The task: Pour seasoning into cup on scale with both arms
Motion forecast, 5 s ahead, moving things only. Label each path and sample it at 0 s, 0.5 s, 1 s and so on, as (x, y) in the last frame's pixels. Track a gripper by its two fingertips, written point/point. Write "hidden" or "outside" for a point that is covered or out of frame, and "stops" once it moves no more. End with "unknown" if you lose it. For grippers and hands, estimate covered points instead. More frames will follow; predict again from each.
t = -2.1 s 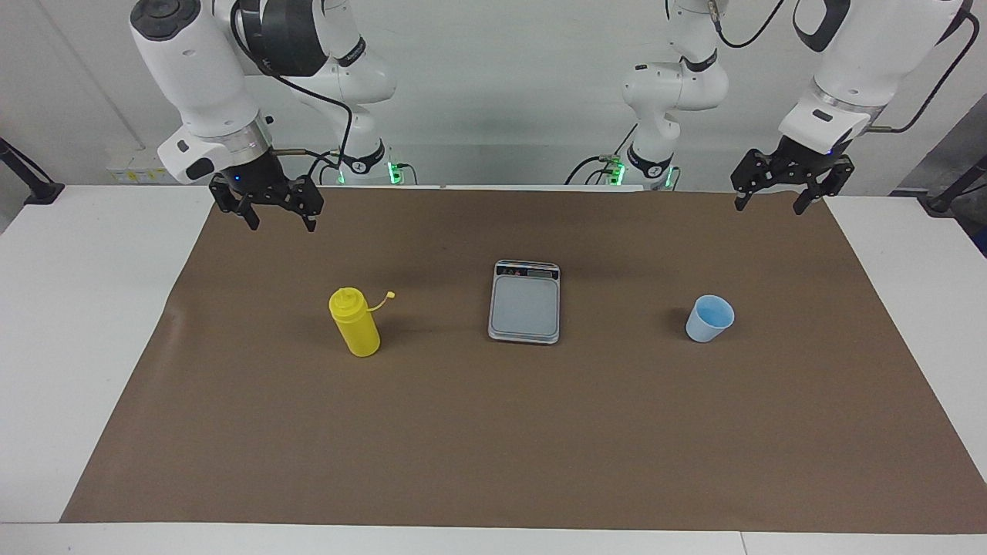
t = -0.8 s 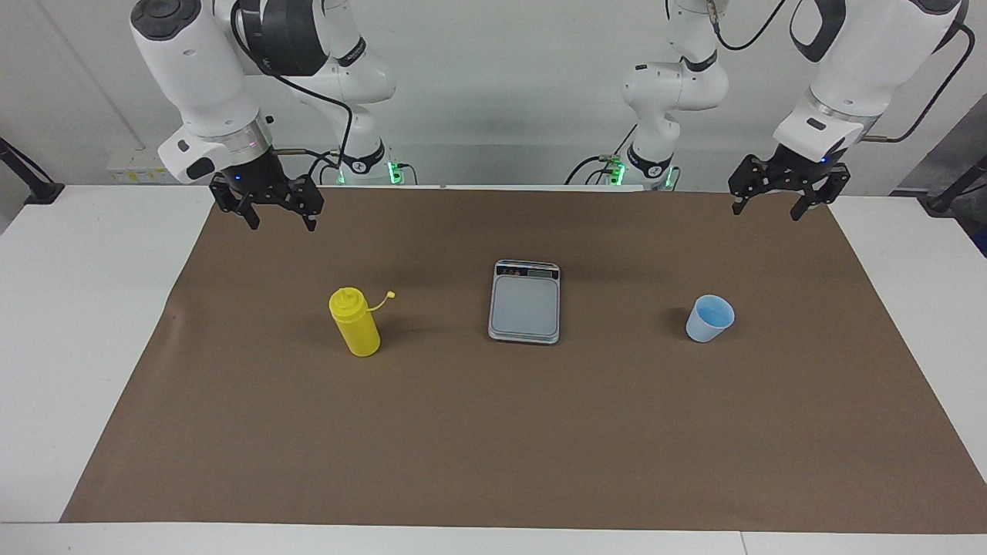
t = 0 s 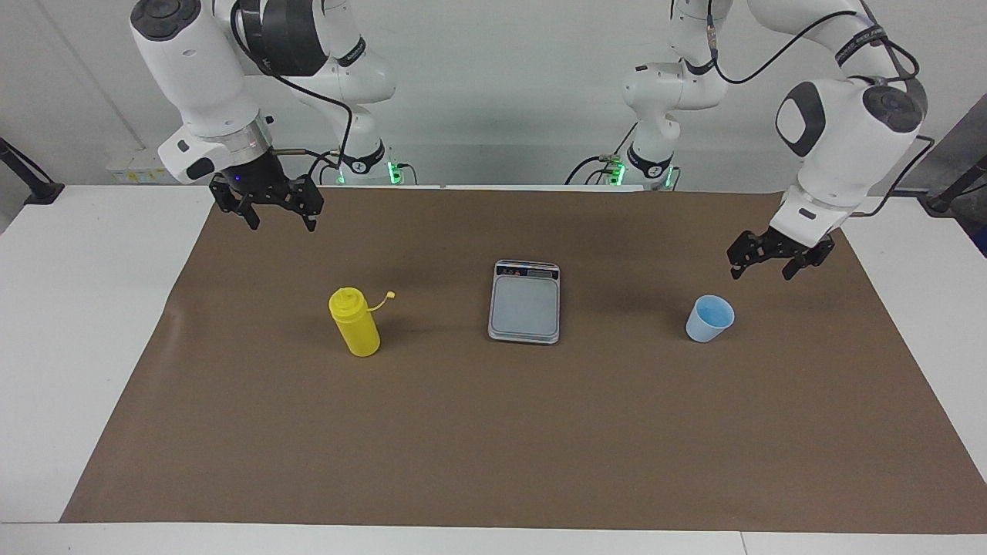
blue plastic cup: (709, 318) (709, 318) (709, 318) (709, 318) (711, 317) (723, 312) (717, 308) (633, 300) (549, 297) (535, 304) (537, 308)
robot's left gripper: (735, 281)/(782, 281) (719, 303)/(761, 299) (720, 312)/(759, 306) (713, 316)/(751, 310) (716, 321)/(735, 317) (737, 315)/(739, 314) (696, 306)/(697, 305) (585, 292)/(586, 292) (554, 301)/(556, 301) stops

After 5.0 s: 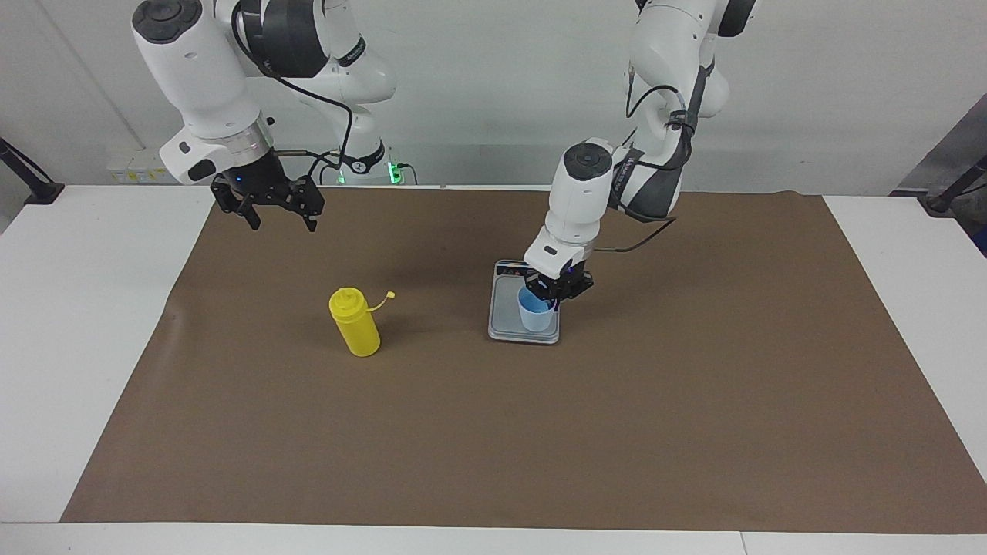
yellow squeeze bottle: (355, 322) (355, 322) (355, 322) (355, 322) (355, 322) (355, 322) (355, 322) (355, 322) (355, 322) (372, 327) (393, 326)
robot's left gripper: (553, 308)/(554, 308) (542, 309)/(558, 308) (577, 300)/(622, 296) (700, 258)/(753, 257) (729, 239)/(783, 240) (744, 237)/(798, 239) (757, 221)/(811, 223) (753, 217)/(807, 219) stops
robot's right gripper: (258, 225)/(311, 227) (258, 225)/(311, 227) (258, 225)/(311, 227) (260, 226)/(313, 226) (246, 244)/(297, 227) (264, 294)/(300, 259) (290, 322)/(317, 285) (322, 334)/(348, 297) (349, 349)/(375, 313) (371, 350)/(389, 327) (411, 348)/(427, 326)

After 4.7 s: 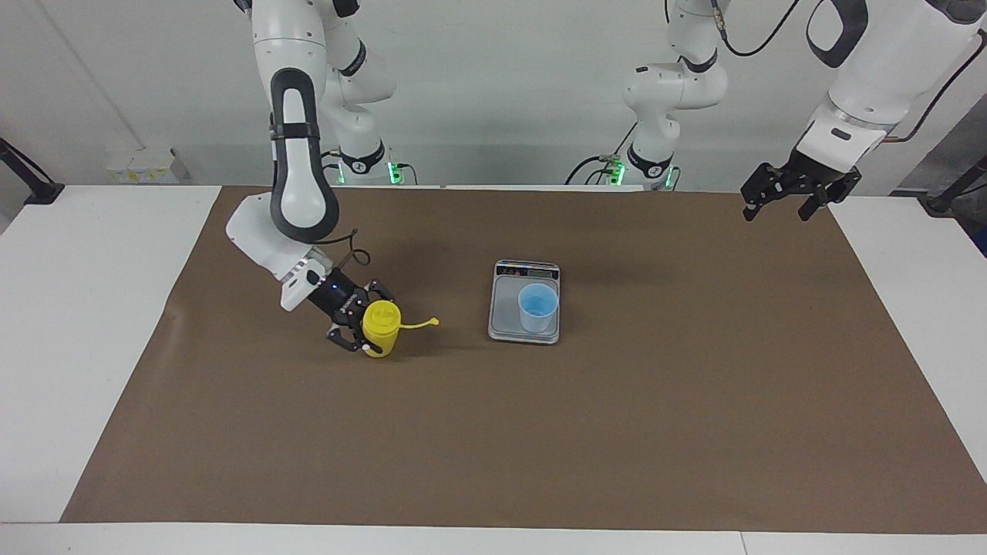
yellow squeeze bottle: (381, 328) (404, 325) (416, 317) (414, 309) (418, 313) (448, 315) (471, 315) (481, 317) (492, 318) (492, 312) (486, 312)
robot's right gripper: (390, 351)/(407, 329) (408, 347)/(423, 327) (408, 336)/(421, 316) (406, 330)/(413, 309) (420, 338)/(421, 316) (444, 342)/(440, 321) (471, 337)/(464, 318) (486, 344)/(475, 328) (500, 341)/(486, 330) (502, 328)/(484, 325) (498, 327)/(481, 326)

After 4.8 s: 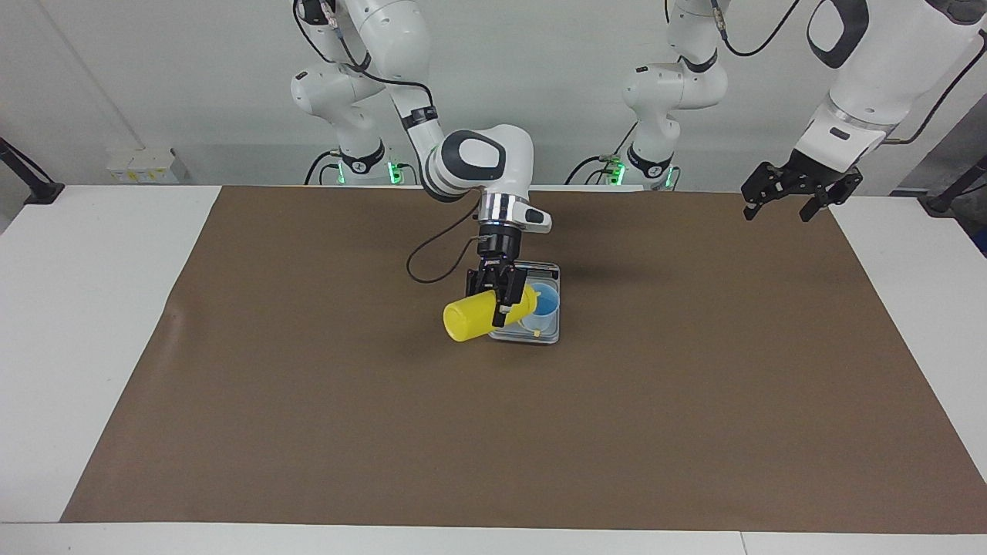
yellow squeeze bottle: (489, 311) (481, 313) (471, 314) (448, 311) (410, 306) (386, 300) (371, 300) (366, 310) (374, 323) (381, 328) (385, 328)
robot's right gripper: (497, 328)/(481, 327) (487, 330)/(472, 329) (472, 332)/(462, 329) (445, 335)/(444, 328) (401, 330)/(411, 320) (364, 320)/(379, 304) (351, 320)/(369, 301) (366, 337)/(382, 316) (385, 347)/(400, 326) (388, 351)/(403, 332) (376, 355)/(403, 320)

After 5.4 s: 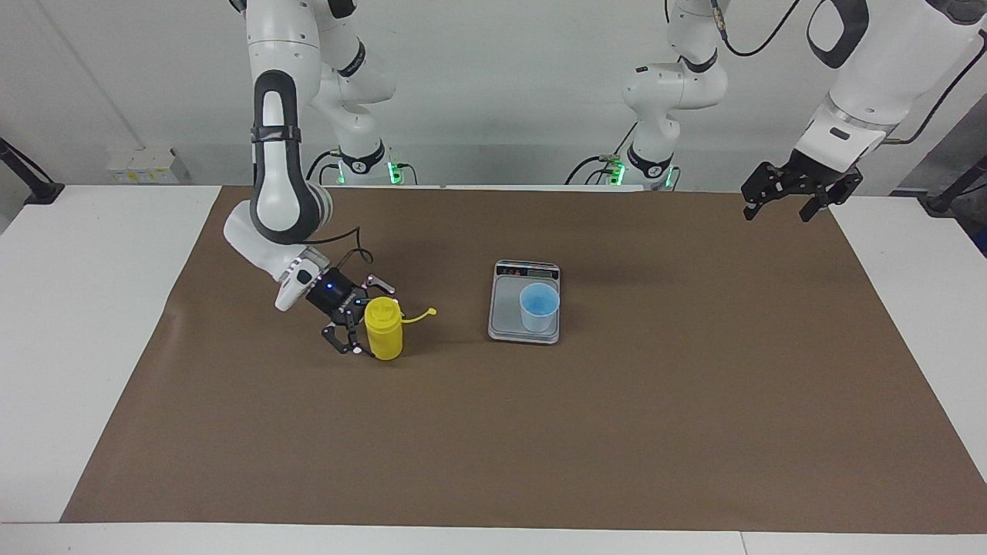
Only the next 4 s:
robot's right gripper: (372, 352)/(400, 316) (348, 342)/(371, 307) (323, 333)/(343, 299) (294, 314)/(325, 278) (265, 293)/(315, 263) (266, 256)/(324, 246) (251, 232)/(304, 233) (231, 221)/(280, 227) (229, 222)/(281, 227)

